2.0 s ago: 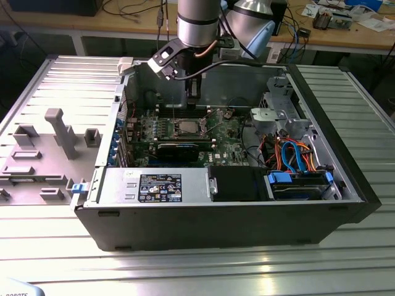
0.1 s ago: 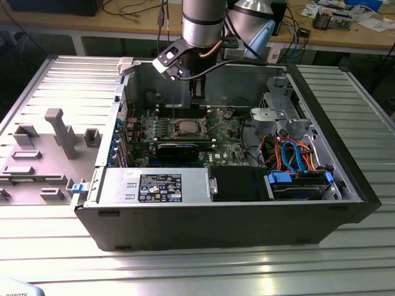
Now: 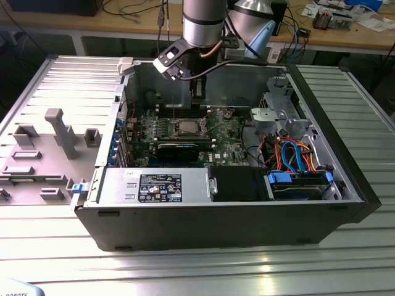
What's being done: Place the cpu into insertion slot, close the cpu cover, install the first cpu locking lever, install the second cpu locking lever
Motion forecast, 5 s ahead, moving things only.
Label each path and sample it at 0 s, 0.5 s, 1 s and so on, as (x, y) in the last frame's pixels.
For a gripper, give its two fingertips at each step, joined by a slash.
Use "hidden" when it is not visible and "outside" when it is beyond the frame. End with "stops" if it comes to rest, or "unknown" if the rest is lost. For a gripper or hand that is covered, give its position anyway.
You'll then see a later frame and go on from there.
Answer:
gripper: (195, 109)/(195, 108) (196, 109)/(196, 108) (197, 109)/(197, 108) (199, 109)/(199, 109) (200, 109)/(200, 109) (201, 109)/(201, 109) (202, 109)/(202, 109) (203, 109)/(203, 109) stops

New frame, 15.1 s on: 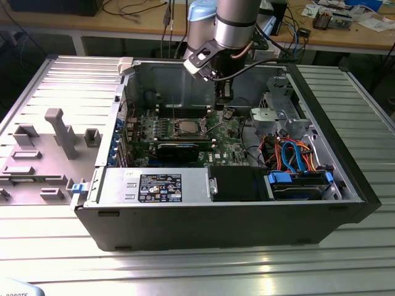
gripper: (218, 109)/(218, 109) (219, 109)/(219, 109) (219, 109)/(219, 109) (222, 109)/(222, 109) (224, 109)/(224, 109) (224, 109)/(224, 109) (224, 109)/(224, 109) (226, 110)/(226, 110) (228, 113)/(228, 113) (229, 116)/(229, 116) (227, 117)/(227, 117)

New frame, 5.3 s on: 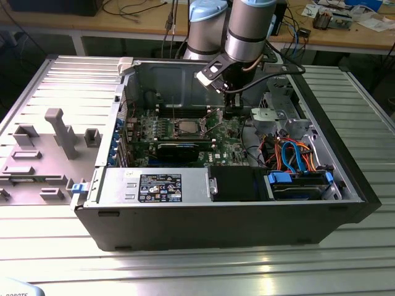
gripper: (227, 117)/(227, 117) (227, 117)/(227, 117) (226, 117)/(226, 117) (225, 117)/(225, 117) (223, 117)/(223, 117) (222, 117)/(222, 117) (222, 117)/(222, 117) (219, 117)/(219, 117) (218, 117)/(218, 117) (218, 117)/(218, 117) (214, 117)/(214, 117)

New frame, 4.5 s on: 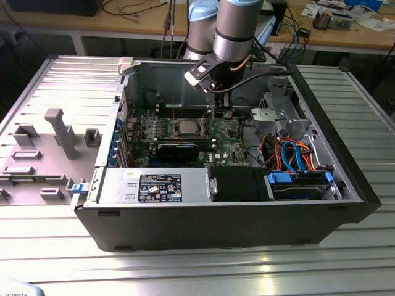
metal CPU socket cover: (207, 119) (206, 119) (205, 119) (204, 118) (203, 118) (203, 118) (202, 118) (201, 118) (198, 119) (191, 125) (188, 127)
gripper: (218, 117)/(218, 117) (214, 117)/(214, 117) (212, 117)/(212, 117) (210, 117)/(210, 117) (209, 117)/(209, 117) (209, 117)/(209, 117) (208, 117)/(208, 117) (206, 117)/(206, 117) (203, 117)/(203, 117) (201, 117)/(201, 117) (197, 118)/(197, 118)

